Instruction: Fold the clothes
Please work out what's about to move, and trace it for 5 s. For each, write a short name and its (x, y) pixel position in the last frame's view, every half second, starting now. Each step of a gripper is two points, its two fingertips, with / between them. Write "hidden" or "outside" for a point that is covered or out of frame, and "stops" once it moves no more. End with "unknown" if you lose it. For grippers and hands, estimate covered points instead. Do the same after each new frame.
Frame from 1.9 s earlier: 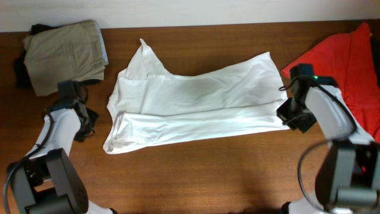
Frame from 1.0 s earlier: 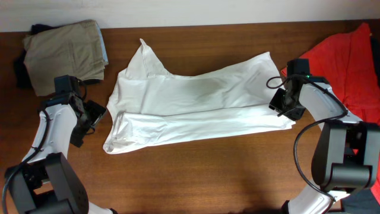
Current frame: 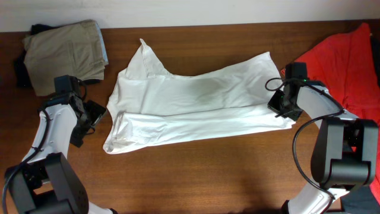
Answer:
robot's left gripper: (82, 140)/(99, 117) (82, 140)/(99, 117) (85, 132)/(105, 112) (127, 133)/(153, 122) (122, 135)/(145, 124) (127, 138)/(141, 131) (134, 133)/(134, 133) (133, 108)/(133, 108) (134, 94)/(134, 94) (119, 96)/(137, 88) (136, 115)/(156, 106)
robot's right gripper: (278, 110)/(279, 110) (276, 84)/(284, 89) (270, 66)/(290, 82) (257, 64)/(273, 81) (259, 65)/(276, 82) (259, 65)/(276, 83) (259, 65)/(276, 83) (261, 66)/(278, 83) stops

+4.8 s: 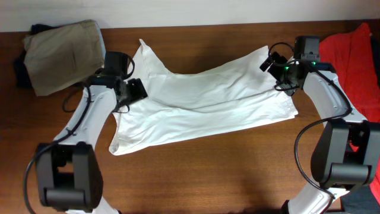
robot's left gripper: (122, 102)/(141, 93) (146, 119)/(165, 109) (149, 117)/(165, 108) (150, 119)/(164, 110) (151, 117)/(160, 111) (154, 114)/(155, 113) (155, 99)/(156, 98) (145, 90)/(163, 80) (116, 96)/(137, 86) (141, 123)/(151, 119) (140, 126)/(154, 121)
robot's right gripper: (262, 66)/(280, 83) (260, 66)/(278, 83) (261, 66)/(279, 83) (261, 65)/(279, 83) (261, 65)/(279, 83) (261, 65)/(279, 83) (262, 66)/(280, 83) (262, 66)/(280, 83) (262, 68)/(280, 85) (269, 84)/(281, 97) (267, 90)/(276, 100)

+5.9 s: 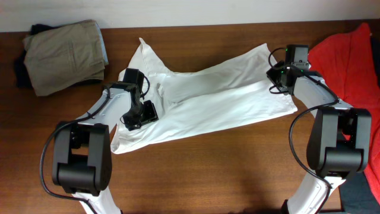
white t-shirt: (195, 100) (194, 100) (194, 100) (193, 100) (192, 102) (190, 103) (187, 106) (187, 106) (187, 108) (187, 111) (186, 114)
robot's left gripper: (140, 126)/(155, 120) (126, 122)/(141, 115) (134, 127)/(134, 127) (137, 140)/(137, 140) (120, 143)/(120, 143) (114, 146)/(114, 146) (102, 149)/(102, 149) (113, 132)/(113, 132) (127, 140)/(127, 140) (126, 139)/(126, 139) (121, 147)/(121, 147)
robot's right gripper: (273, 73)/(278, 80) (277, 81)/(292, 93) (281, 95)/(281, 95) (277, 109)/(277, 109) (279, 115)/(279, 115) (278, 122)/(278, 122) (294, 126)/(294, 126) (279, 107)/(279, 107) (272, 120)/(272, 120) (273, 131)/(273, 131) (290, 148)/(290, 148)

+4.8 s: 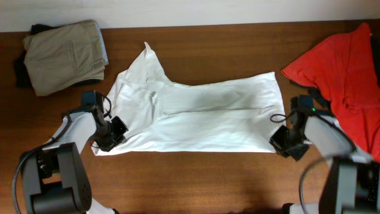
robot's left gripper: (125, 141)/(125, 141) (109, 142)/(112, 140) (115, 89)/(140, 77) (137, 81)/(160, 71) (140, 82)/(160, 73) (143, 82)/(160, 74) (145, 82)/(159, 76) (149, 80)/(151, 79) stops
robot's right gripper: (278, 153)/(278, 153) (293, 131)/(302, 140) (283, 48)/(303, 64) (259, 68)/(276, 82) (258, 70)/(275, 84) (258, 70)/(275, 84) (257, 70)/(274, 84) (257, 70)/(274, 84) (259, 70)/(276, 84) (265, 61)/(283, 75) (259, 65)/(275, 74)

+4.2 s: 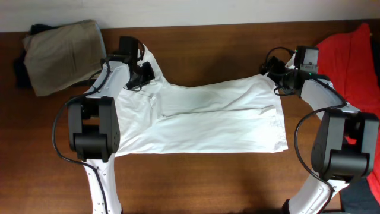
white t-shirt: (186, 114) (186, 114) (186, 114) (186, 114) (186, 114) (186, 113) (189, 119) (191, 120) (190, 125) (189, 128) (189, 129)
robot's left gripper: (149, 80)/(149, 80) (149, 80)/(149, 80) (149, 80)/(149, 80) (149, 80)/(149, 80) (149, 80)/(149, 80) (143, 74)/(143, 74) (126, 94)/(126, 94) (119, 101)/(119, 101) (121, 116)/(121, 116) (126, 134)/(126, 134) (122, 140)/(128, 139)
robot's right gripper: (260, 66)/(277, 80) (262, 64)/(278, 74) (259, 65)/(276, 74) (261, 70)/(272, 76) (266, 74)/(268, 76) (268, 76)/(269, 76) (268, 83)/(269, 83) (276, 78)/(277, 79) (282, 91)/(282, 91) (286, 107)/(287, 107) (284, 124)/(285, 124)

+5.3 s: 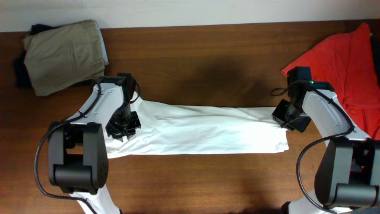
robot's left gripper: (123, 141)/(127, 140) (117, 146)/(117, 146) (102, 119)/(129, 109) (106, 115)/(128, 108) (120, 111)/(125, 110) (122, 110)/(122, 110) (113, 111)/(130, 106) (118, 112)/(128, 109) (123, 113)/(123, 113) (119, 116)/(119, 116) (110, 122)/(110, 122)
robot's right gripper: (284, 125)/(285, 126) (275, 125)/(300, 140) (268, 100)/(291, 117) (264, 97)/(286, 114) stops

